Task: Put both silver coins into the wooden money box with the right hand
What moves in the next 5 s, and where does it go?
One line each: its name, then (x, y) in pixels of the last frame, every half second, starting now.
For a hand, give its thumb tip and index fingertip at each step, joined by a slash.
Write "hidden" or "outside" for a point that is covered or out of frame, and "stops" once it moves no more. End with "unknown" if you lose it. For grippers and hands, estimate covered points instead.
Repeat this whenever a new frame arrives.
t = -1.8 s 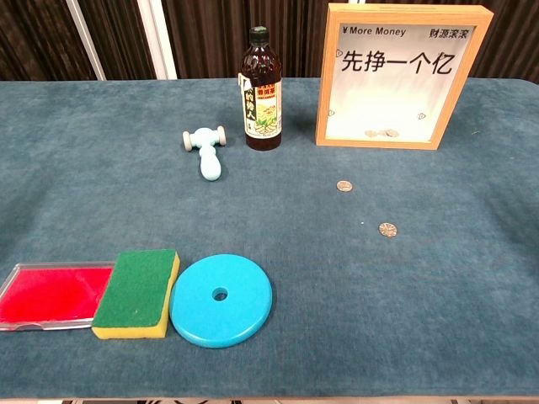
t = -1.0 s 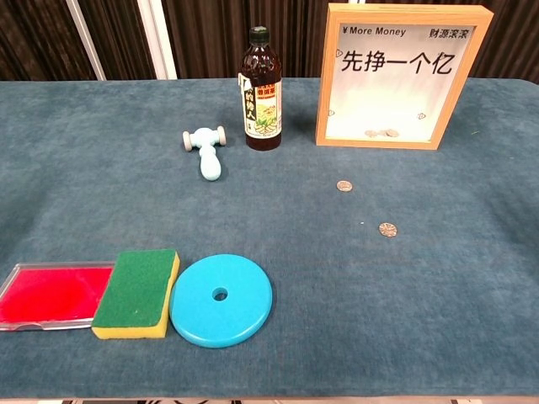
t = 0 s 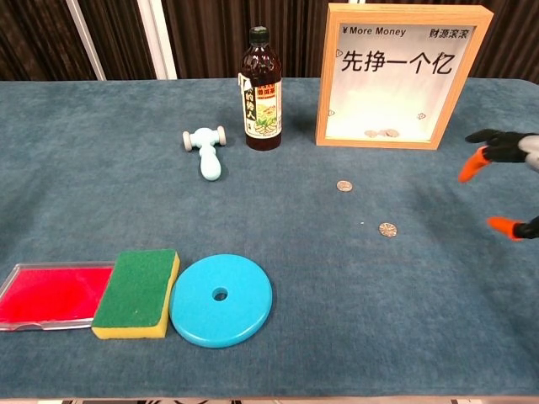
silver coin: (387, 230) (387, 230) (387, 230) (387, 230) (387, 230) (387, 230) (388, 229) (389, 229) (391, 226) (392, 218) (399, 196)
right robot hand: (489, 221)/(461, 179) (443, 232)/(423, 200) (405, 242)/(390, 217) (396, 242)/(383, 219) (391, 242)/(382, 221) (392, 242)/(382, 221) (393, 242)/(382, 221) (391, 242)/(384, 224) (389, 234)/(386, 223) (389, 222)/(389, 217) (397, 199)/(395, 193)

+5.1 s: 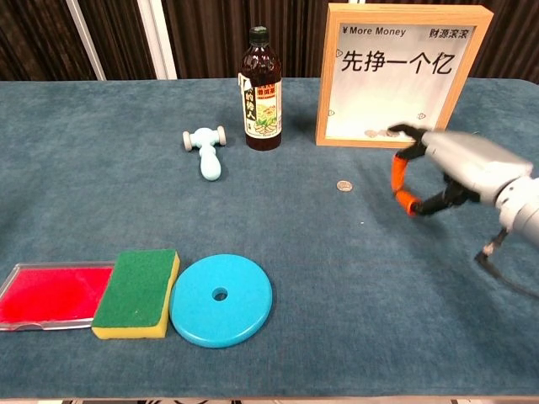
silver coin: (400, 191) (454, 35) hidden hidden hidden hidden hidden hidden (414, 4) (414, 5) (394, 78)
right robot hand: (398, 194)/(397, 188) (452, 38)/(451, 30) outside outside (433, 0)/(428, 0) (430, 0)/(425, 0) (423, 0)/(420, 0) (415, 1)/(413, 0) (413, 1)/(411, 0) stops

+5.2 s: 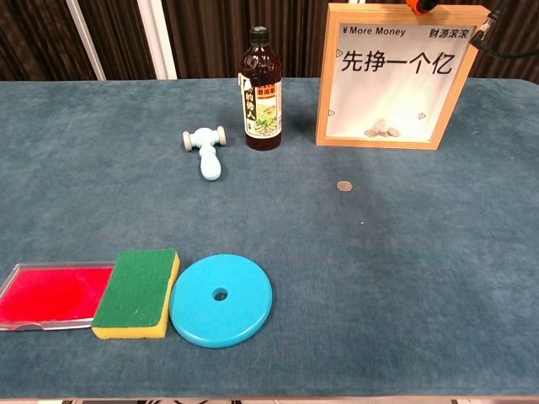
silver coin: (344, 186) (344, 186) (344, 186) (344, 186) (344, 186) (344, 186) (344, 186) (344, 186) (345, 187) (347, 190) (353, 192)
right robot hand: (410, 3)/(408, 0) outside (465, 30)/(454, 21) (476, 152)/(457, 112) (438, 198)/(420, 160) (398, 197)/(381, 165) (363, 198)/(348, 173) (354, 200)/(342, 183) (353, 200)/(344, 183) (351, 199)/(344, 186) (350, 196)/(350, 190)

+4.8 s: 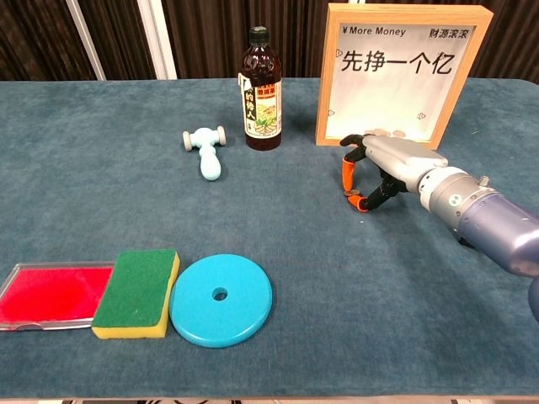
silver coin: (352, 193) (355, 191) (355, 180) (386, 110) hidden hidden hidden hidden hidden hidden hidden
right robot hand: (349, 197)/(348, 190) (351, 194)/(354, 189) (352, 183)/(355, 177) (381, 113)/(385, 106) (395, 19)/(398, 18) outside outside outside (398, 0)/(398, 0) outside outside

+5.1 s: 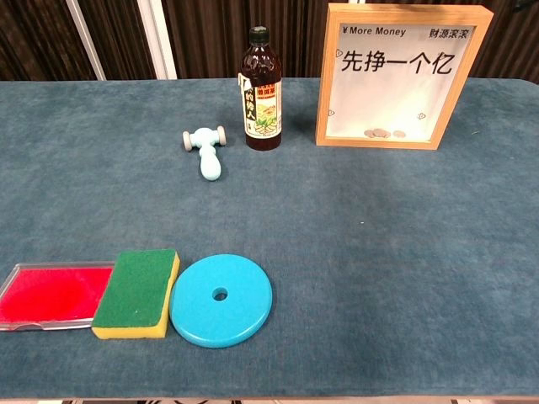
silver coin: hidden (396, 0) (394, 2) (396, 2) (397, 0) (400, 1) (403, 1) (405, 2) (406, 4) (394, 29) (341, 126)
right robot hand: outside outside (398, 0)/(393, 0) (400, 0)/(395, 0) outside outside outside outside (409, 0)/(404, 0) (413, 1)/(405, 1) (419, 0)/(403, 3)

